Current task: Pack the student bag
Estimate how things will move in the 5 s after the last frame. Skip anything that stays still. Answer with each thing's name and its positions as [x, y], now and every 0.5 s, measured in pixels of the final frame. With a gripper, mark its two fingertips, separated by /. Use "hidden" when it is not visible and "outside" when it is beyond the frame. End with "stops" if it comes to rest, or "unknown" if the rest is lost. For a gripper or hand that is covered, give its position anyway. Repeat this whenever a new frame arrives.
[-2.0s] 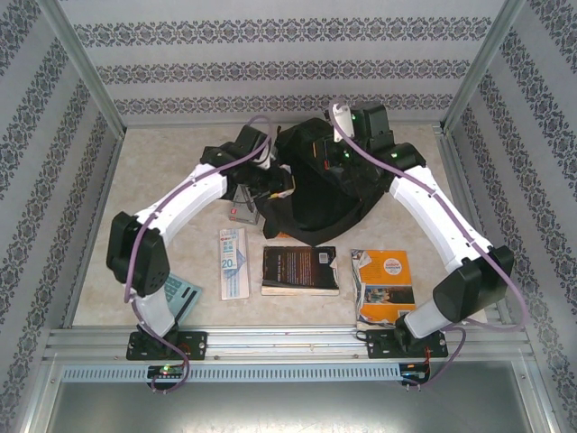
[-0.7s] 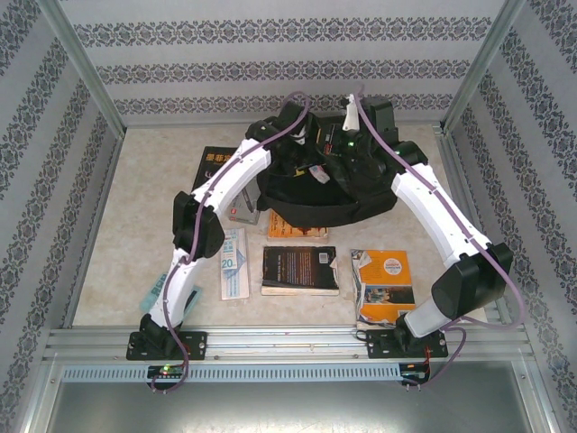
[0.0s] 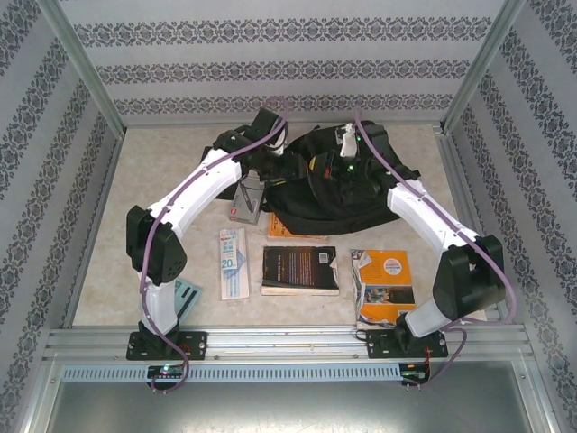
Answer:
robot's left gripper: [287, 178]/[302, 175] [287, 181]/[296, 179] [313, 175]/[317, 173] [320, 171]/[322, 169] [325, 169]/[327, 167] [306, 169]/[310, 166] [226, 199]/[249, 194] [182, 285]/[209, 287] [179, 303]/[199, 305] [185, 305]/[199, 306] [185, 302]/[188, 303]
robot's right gripper: [312, 165]/[312, 165] [311, 173]/[311, 174] [310, 169]/[317, 174] [316, 175]/[330, 182] [318, 177]/[328, 181] [331, 177]/[332, 177] [337, 172]/[338, 172] stops

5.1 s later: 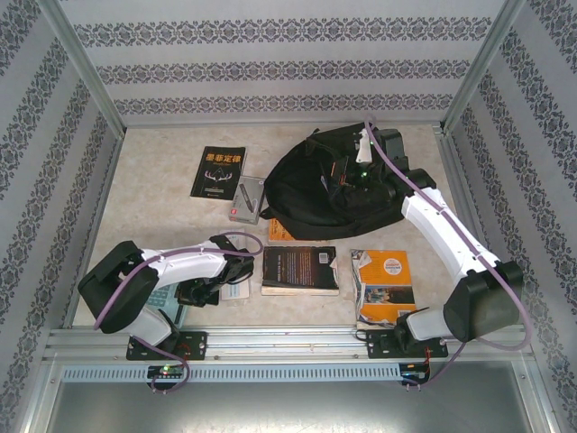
black backpack: [335, 183] [337, 185] [339, 187] [341, 189] [342, 191] [343, 193] [346, 194] [343, 198] [344, 197] [350, 195] [359, 193]
teal calculator: [166, 302] [208, 254] [249, 206] [291, 158] [308, 169] hidden hidden hidden hidden hidden hidden
robot's left gripper: [185, 302]/[187, 303] [214, 258]/[216, 258] [242, 204]/[243, 204] [282, 158]/[283, 158] [303, 169]/[304, 169] [336, 193]/[337, 191] [326, 197]/[340, 188] [292, 174]/[314, 170] [234, 177]/[267, 175] [232, 196]/[263, 198] [234, 201]/[263, 205]
robot's right gripper: [335, 170]/[336, 170] [338, 169]/[339, 169] [345, 148]/[346, 149] [339, 151]/[340, 152] [335, 148]/[336, 149] [329, 146]/[330, 147] [332, 144]/[332, 145] [333, 155]/[334, 155] [338, 152]/[339, 152] [362, 147]/[363, 147] [355, 148]/[356, 148]

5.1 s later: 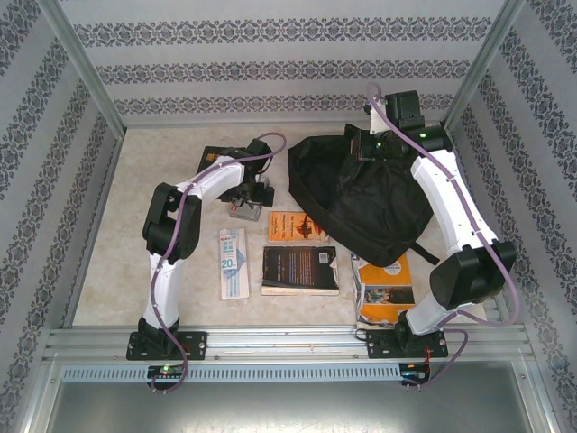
black backpack: [361, 193] [361, 193] [360, 193] [359, 194] [352, 192] [343, 200] [334, 209] [331, 213] [332, 214] [333, 212] [335, 210]
clear grey compass case: [249, 198] [249, 198] [248, 198] [249, 198] [246, 187] [255, 189] [264, 191] [280, 196] [300, 202] hidden hidden
robot's left gripper: [234, 201]/[263, 205] [233, 200]/[262, 204] [230, 203]/[259, 207] [236, 205]/[257, 208] [232, 196]/[255, 196] [203, 177]/[229, 174] [242, 201]/[264, 196] [276, 213]/[296, 207] [297, 214]/[316, 206] [329, 221]/[352, 207] [327, 221]/[347, 204]
robot's right gripper: [354, 148]/[356, 148] [353, 147]/[354, 148] [352, 148]/[353, 148] [351, 148]/[352, 148] [339, 143]/[340, 143] [319, 151]/[320, 150] [329, 173]/[330, 172] [328, 176]/[329, 176] [328, 168]/[329, 168] [316, 164]/[317, 163] [320, 164]/[321, 163]

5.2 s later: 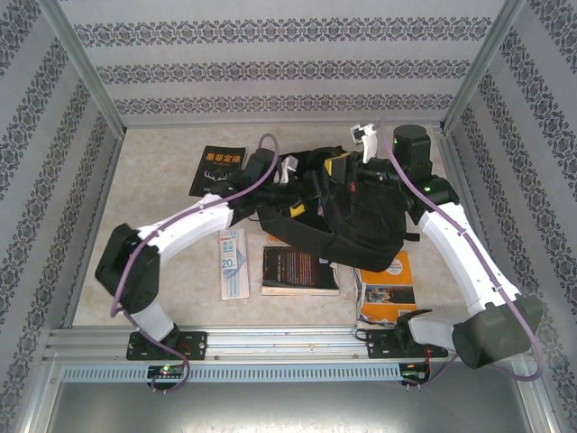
black backpack: [336, 208] [334, 202] [331, 196] [329, 179] [320, 186] [310, 194] stops
white and blue ruler set pack: [234, 264] [234, 264] [234, 264] [234, 264] [234, 264] [234, 264] [234, 264] [234, 264] [233, 264] [232, 263] [239, 245]
robot's left gripper: [308, 207]/[329, 191] [247, 207]/[274, 197] [202, 255]/[231, 241] [203, 253]/[232, 238] [202, 263]/[229, 248] [209, 264]/[233, 251] [205, 264]/[228, 250] [212, 272]/[224, 263] [213, 275]/[222, 267] [214, 276]/[221, 270] [213, 270]/[229, 256]
robot's right gripper: [327, 163]/[327, 163] [323, 182]/[324, 181] [323, 173]/[325, 173] [327, 130]/[328, 129] [305, 150]/[305, 148] [304, 174]/[319, 163] [278, 209]/[294, 195] [242, 257]/[254, 255] [239, 255]/[253, 254] [230, 258]/[241, 258] [238, 252]/[239, 252]

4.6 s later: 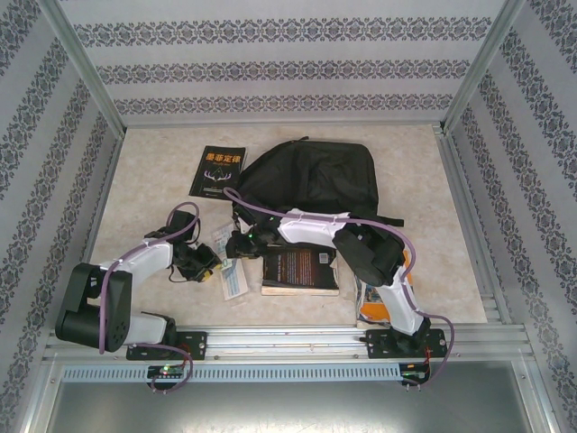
white and blue ruler set pack: [230, 262] [241, 241] [248, 232] [248, 229] [217, 216] [198, 245] [199, 246] [200, 247] [201, 248] [200, 217] [199, 186]
robot's left gripper: [214, 276]/[221, 270] [213, 262]/[231, 248] [242, 229]/[247, 219] [248, 218]/[248, 218] [213, 210]/[214, 209] [191, 236]/[193, 235] [193, 239]/[194, 238] [195, 240]/[196, 239] [195, 239]/[196, 239] [194, 223]/[195, 222] [195, 185]/[196, 184]
robot's right gripper: [230, 257]/[237, 257] [241, 248]/[242, 248] [254, 227]/[255, 227] [256, 222]/[256, 222] [267, 175]/[281, 177] [243, 184]/[259, 183] [262, 185]/[278, 182] [304, 180]/[323, 179] [295, 182]/[311, 182] [304, 182]/[305, 182] [316, 179]/[317, 179]

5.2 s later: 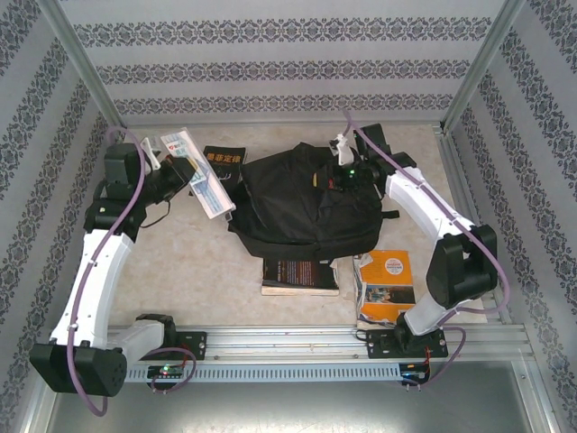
black backpack: [308, 205] [308, 205] [308, 206] [309, 205] [309, 205] [311, 203] [316, 197] [323, 194] [323, 196] [321, 198] [319, 199]
small white and pink eraser: hidden hidden hidden hidden hidden [299, 199] hidden [311, 192] hidden hidden hidden
white and blue ruler set pack: [198, 174] [237, 183] [267, 186] [277, 184] [274, 190] [275, 195] hidden hidden hidden hidden hidden
robot's left gripper: [193, 167]/[194, 166] [240, 174]/[241, 173] [267, 175]/[267, 174] [274, 175]/[275, 174] [272, 182]/[272, 181] [266, 186]/[267, 185] [310, 194]/[314, 189] [295, 190]/[312, 175] [245, 190]/[269, 180] [217, 193]/[246, 185] [220, 210]/[247, 203]
robot's right gripper: [315, 183]/[316, 183] [318, 180]/[319, 180] [307, 168]/[319, 170] [286, 171]/[304, 169] [308, 171]/[309, 171] [308, 163]/[309, 163] [301, 154]/[302, 154] [320, 149]/[321, 149] [337, 151]/[338, 151] [288, 169]/[300, 167] [302, 180]/[322, 175]

